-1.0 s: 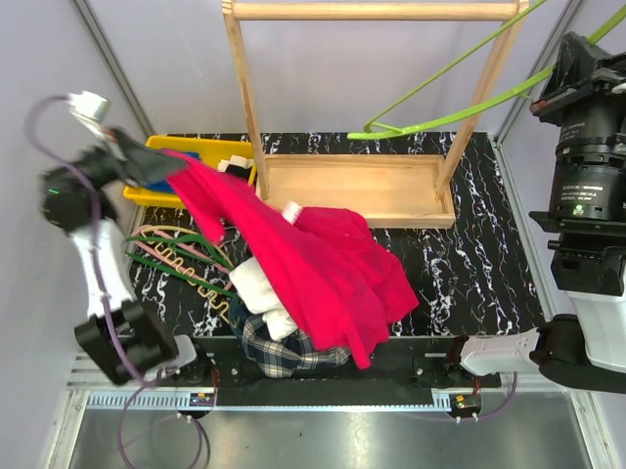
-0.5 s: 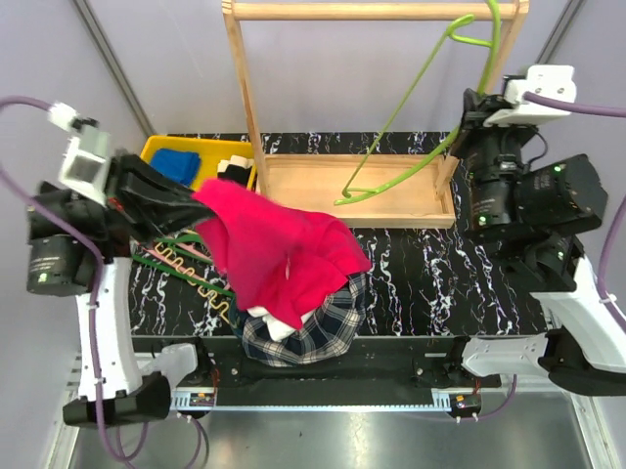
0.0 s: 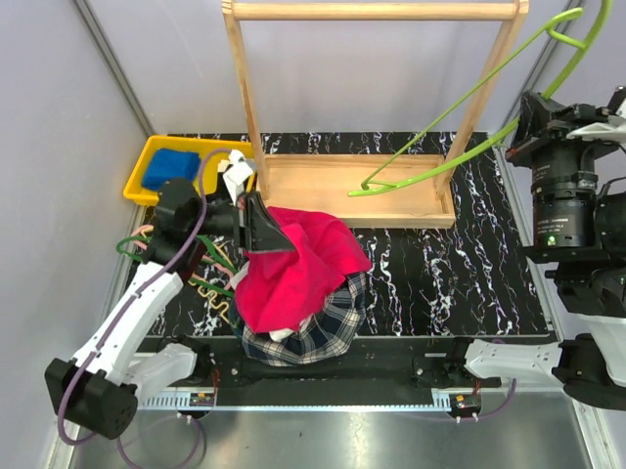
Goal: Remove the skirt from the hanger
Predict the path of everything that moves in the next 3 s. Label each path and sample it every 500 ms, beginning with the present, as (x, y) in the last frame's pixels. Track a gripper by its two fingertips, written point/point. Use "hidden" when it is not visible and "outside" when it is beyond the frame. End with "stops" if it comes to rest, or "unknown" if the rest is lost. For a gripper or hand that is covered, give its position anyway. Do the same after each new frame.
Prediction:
lime green hanger: (500, 112) (458, 111) (310, 126) (198, 235) (196, 261) (196, 271) (196, 272)
robot's left gripper: (296, 243)/(296, 243) (283, 236)/(301, 254) (148, 169)/(199, 199) (158, 184)/(205, 215) (172, 197)/(213, 230) (172, 186)/(213, 216) (175, 169)/(216, 188)
robot's right gripper: (528, 91)/(528, 91) (489, 90)/(489, 90) (311, 74)/(311, 74) (208, 194)/(208, 194) (195, 228)/(199, 222) (223, 225)/(252, 203) (437, 155)/(481, 152)

